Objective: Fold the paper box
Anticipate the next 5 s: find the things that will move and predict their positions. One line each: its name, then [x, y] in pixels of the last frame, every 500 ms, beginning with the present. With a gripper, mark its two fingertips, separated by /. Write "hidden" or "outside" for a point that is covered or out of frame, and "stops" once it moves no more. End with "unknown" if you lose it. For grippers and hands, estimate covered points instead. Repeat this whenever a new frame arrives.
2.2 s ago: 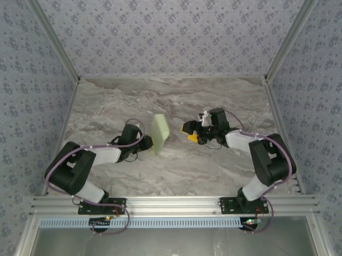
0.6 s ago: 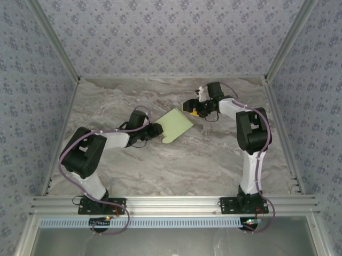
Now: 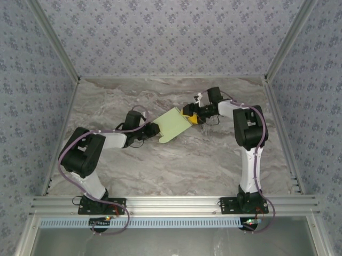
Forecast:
light green paper box: [172, 124] [171, 125] [172, 129] [179, 131] [184, 135] [186, 138] [188, 139] [187, 140] [182, 142] stops
robot's left gripper: [156, 131]/[159, 130] [155, 131]/[158, 129] [144, 130]/[153, 127] [151, 133]/[162, 142] [166, 136]/[173, 151] [176, 140]/[179, 154] [179, 139]/[181, 147] [176, 139]/[177, 146] [171, 142]/[171, 149] [171, 142]/[172, 149] [170, 135]/[172, 144]
robot's right gripper: [180, 115]/[187, 120] [177, 118]/[181, 123] [178, 122]/[181, 127] [187, 128]/[191, 134] [193, 130]/[196, 137] [195, 135]/[198, 142] [195, 134]/[199, 143] [202, 128]/[208, 138] [199, 133]/[207, 130] [193, 134]/[198, 132] [197, 133]/[199, 133]

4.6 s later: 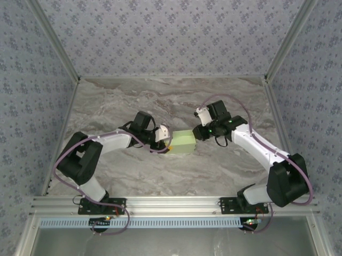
light green paper box: [182, 142] [181, 140] [184, 136] [187, 133] [186, 132] [185, 131] [184, 130] [184, 130] [183, 132] stops
robot's left gripper: [171, 141]/[172, 148] [169, 133]/[171, 143] [155, 124]/[164, 132] [162, 112]/[170, 118] [170, 119]/[175, 124] [173, 120]/[176, 123] [174, 118]/[175, 120] [170, 115]/[175, 121] [173, 115]/[175, 120] [172, 120]/[173, 126] [169, 121]/[170, 124]
robot's right gripper: [195, 133]/[198, 132] [199, 133]/[200, 133] [202, 133]/[204, 133] [204, 132]/[206, 132] [202, 131]/[204, 131] stops

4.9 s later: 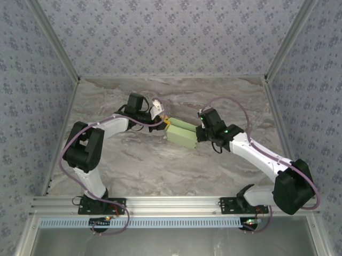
light green paper box: [182, 133] [185, 136] [186, 135] [186, 137] [187, 140] [191, 143] [191, 143] [191, 144] [190, 145] stops
robot's left gripper: [169, 121]/[170, 124] [172, 124]/[172, 124] [174, 124]/[174, 124] [172, 126]/[172, 126] [173, 128]/[173, 128] [177, 130]/[177, 130] [177, 131]/[177, 131] [177, 131]/[177, 131] [178, 131]/[178, 131] [178, 130]/[178, 130] [172, 134]/[178, 139]
robot's right gripper: [200, 131]/[202, 130] [203, 131]/[205, 131] [203, 132]/[205, 132] [201, 130]/[203, 130] [202, 133]/[205, 134] [198, 131]/[211, 134] [194, 140]/[209, 130] [188, 151]/[195, 134] [188, 155]/[194, 138] [189, 149]/[193, 139] [189, 150]/[191, 140]

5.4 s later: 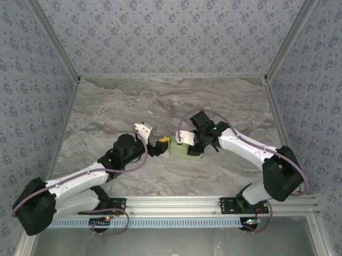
robot's left gripper: [156, 129]/[168, 138] [152, 135]/[160, 138] [158, 138]/[165, 140] [159, 139]/[166, 143] [160, 141]/[168, 146] [162, 141]/[169, 145] [163, 141]/[171, 143] [159, 133]/[169, 138] [156, 136]/[167, 144] [163, 142]/[172, 148] [170, 143]/[177, 147]
robot's right gripper: [188, 151]/[188, 141] [187, 150]/[187, 140] [187, 152]/[186, 142] [187, 153]/[186, 143] [186, 154]/[185, 142] [185, 152]/[185, 141] [183, 150]/[184, 139] [182, 149]/[184, 137] [183, 150]/[185, 131] [197, 136]/[208, 126] [204, 141]/[214, 137]

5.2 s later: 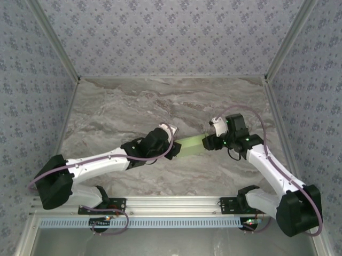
light green paper box: [191, 146] [190, 146] [190, 147] [189, 146] [189, 142] [189, 135] [189, 135] [188, 135] [189, 135] [190, 141] [190, 145]
robot's left gripper: [174, 142]/[179, 145] [170, 142]/[176, 145] [172, 142]/[176, 144] [171, 142]/[173, 142] [172, 142]/[173, 142] [173, 142]/[173, 142] [174, 142]/[174, 142] [174, 141]/[174, 141] [173, 140]/[173, 140] [175, 142]/[175, 142] [176, 143]/[176, 144]
robot's right gripper: [203, 141]/[211, 138] [203, 139]/[207, 136] [203, 139]/[205, 138] [202, 137]/[204, 136] [204, 144]/[206, 143] [203, 139]/[210, 137] [193, 144]/[198, 143] [186, 141]/[191, 139] [198, 137]/[209, 129] [197, 147]/[197, 127] [195, 147]/[187, 129]

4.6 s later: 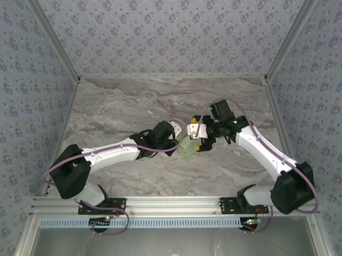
light green paper box: [190, 142] [190, 146] [190, 148] [189, 150] [186, 148] [180, 145] stops
robot's left gripper: [175, 142]/[176, 142] [175, 144]/[175, 144] [175, 145]/[175, 146] [172, 146]/[173, 146] [171, 138]/[175, 143] [154, 129]/[170, 140] [155, 134]/[168, 148] [153, 133]/[166, 147] [146, 136]/[161, 147] [146, 136]/[161, 146] [150, 132]/[163, 140]
robot's right gripper: [195, 146]/[192, 125] [196, 146]/[188, 127] [197, 147]/[190, 131] [195, 147]/[190, 136] [189, 143]/[187, 135] [185, 140]/[185, 131] [185, 149]/[185, 134] [182, 147]/[178, 130] [182, 148]/[180, 139] [179, 147]/[180, 134] [190, 143]/[195, 129]

